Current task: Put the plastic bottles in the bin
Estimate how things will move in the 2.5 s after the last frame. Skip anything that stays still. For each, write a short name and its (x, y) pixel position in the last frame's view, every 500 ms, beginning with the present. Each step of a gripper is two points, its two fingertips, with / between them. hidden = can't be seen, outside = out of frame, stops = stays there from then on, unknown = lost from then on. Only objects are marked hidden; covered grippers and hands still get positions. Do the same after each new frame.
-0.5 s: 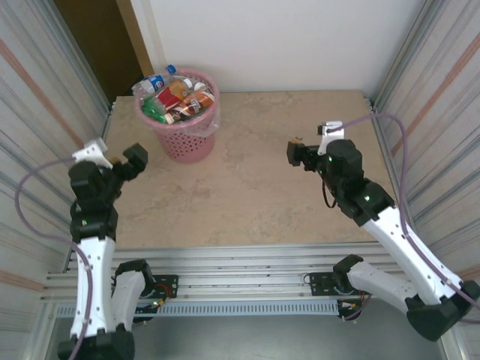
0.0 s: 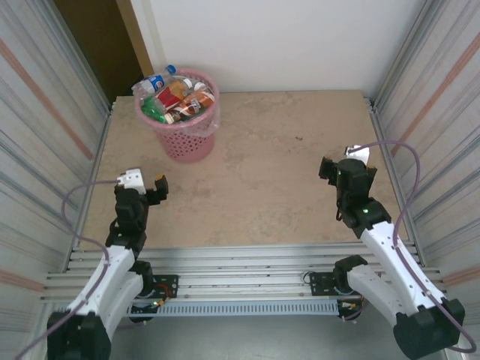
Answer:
robot's left gripper: (131, 179)/(159, 176) (136, 179)/(163, 179) (150, 173)/(176, 177) (149, 163)/(174, 167) (150, 167)/(175, 170) unknown
robot's right gripper: (332, 159)/(362, 165) (339, 173)/(365, 181) (328, 169)/(351, 174) (318, 166)/(341, 167) (320, 165)/(344, 167) unknown

